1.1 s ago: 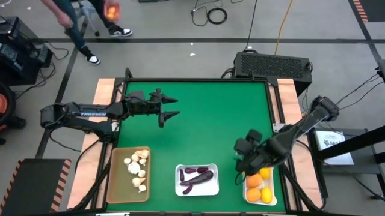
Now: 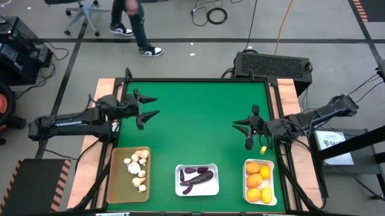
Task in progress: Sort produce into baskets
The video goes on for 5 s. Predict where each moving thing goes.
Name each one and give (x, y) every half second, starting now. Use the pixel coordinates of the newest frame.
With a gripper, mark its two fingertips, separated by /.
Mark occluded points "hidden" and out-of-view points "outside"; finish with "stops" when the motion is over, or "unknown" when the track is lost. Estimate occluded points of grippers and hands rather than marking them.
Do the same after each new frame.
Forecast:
robot's left gripper: (158, 99)/(160, 111) (155, 102)/(158, 112) (156, 107)/(157, 116) (155, 110)/(157, 119) (149, 108)/(151, 118) (146, 104)/(150, 113) stops
robot's right gripper: (232, 125)/(232, 123) (234, 122)/(234, 122) (235, 124)/(235, 124) (237, 118)/(237, 118) (243, 116)/(243, 116) (245, 112)/(245, 112) (244, 117)/(244, 117) (240, 121)/(240, 121) stops

